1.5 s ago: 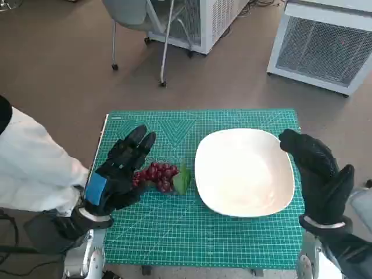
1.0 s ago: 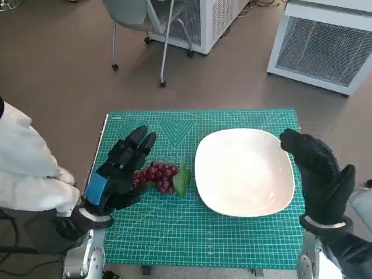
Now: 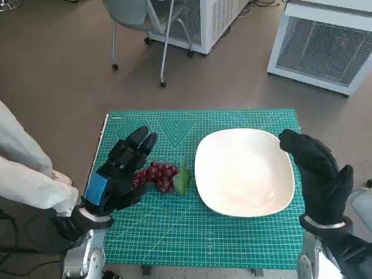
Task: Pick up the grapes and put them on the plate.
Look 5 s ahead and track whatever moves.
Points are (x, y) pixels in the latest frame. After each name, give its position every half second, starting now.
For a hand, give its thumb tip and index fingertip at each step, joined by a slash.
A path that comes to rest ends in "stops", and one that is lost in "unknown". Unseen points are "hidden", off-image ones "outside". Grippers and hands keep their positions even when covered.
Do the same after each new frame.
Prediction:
left black-gloved robot hand: (149, 184)/(155, 134) (153, 189)/(157, 136) (156, 194)/(159, 137) (160, 195)/(166, 140) (163, 194)/(174, 143) (165, 191)/(174, 146) (164, 190)/(172, 150) (164, 189)/(170, 155) (164, 187)/(169, 158) (164, 187)/(172, 162) (163, 187)/(172, 166)

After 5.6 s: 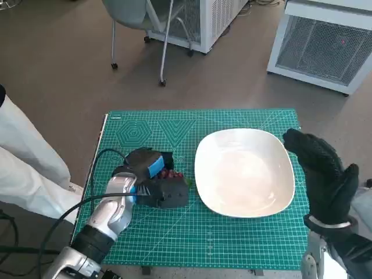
bunch of red grapes with green leaf: (162, 180) (161, 179) (161, 176) (164, 166) (168, 155) (185, 151) (205, 150) (223, 149) (235, 151) (248, 154) (246, 162)
left black-gloved robot hand: (163, 186)/(171, 167) (162, 185)/(170, 167) (161, 182)/(170, 164) (162, 169)/(174, 149) (163, 157)/(178, 135) (179, 151)/(196, 131) (200, 148)/(217, 130) (218, 146)/(237, 129) (230, 148)/(251, 133) (242, 150)/(265, 136) (245, 155)/(270, 129)
right black-gloved robot hand: (355, 165)/(285, 139) (354, 164)/(284, 139) (353, 163)/(284, 138) (352, 163)/(283, 138) (351, 162)/(283, 138) (353, 164)/(284, 138) (355, 165)/(286, 139) (358, 167)/(288, 140) (362, 171)/(292, 142) (366, 174)/(296, 144) (366, 175)/(296, 145)

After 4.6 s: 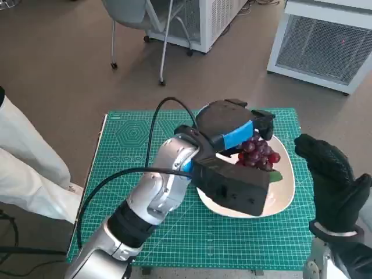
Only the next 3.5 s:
bunch of red grapes with green leaf: (250, 154) (246, 164) (241, 174) (244, 177) stops
left black-gloved robot hand: (244, 151)/(268, 137) (245, 157)/(271, 127) (246, 163)/(273, 117) (230, 153)/(249, 101) (183, 139)/(181, 97) (151, 146)/(151, 109) (145, 154)/(147, 116) (144, 158)/(147, 120)
right black-gloved robot hand: (367, 175)/(296, 145) (366, 175)/(296, 145) (364, 176)/(295, 145) (363, 176)/(292, 146) (362, 179)/(291, 147) (361, 179)/(290, 147) (357, 178)/(287, 147) (355, 178)/(286, 148)

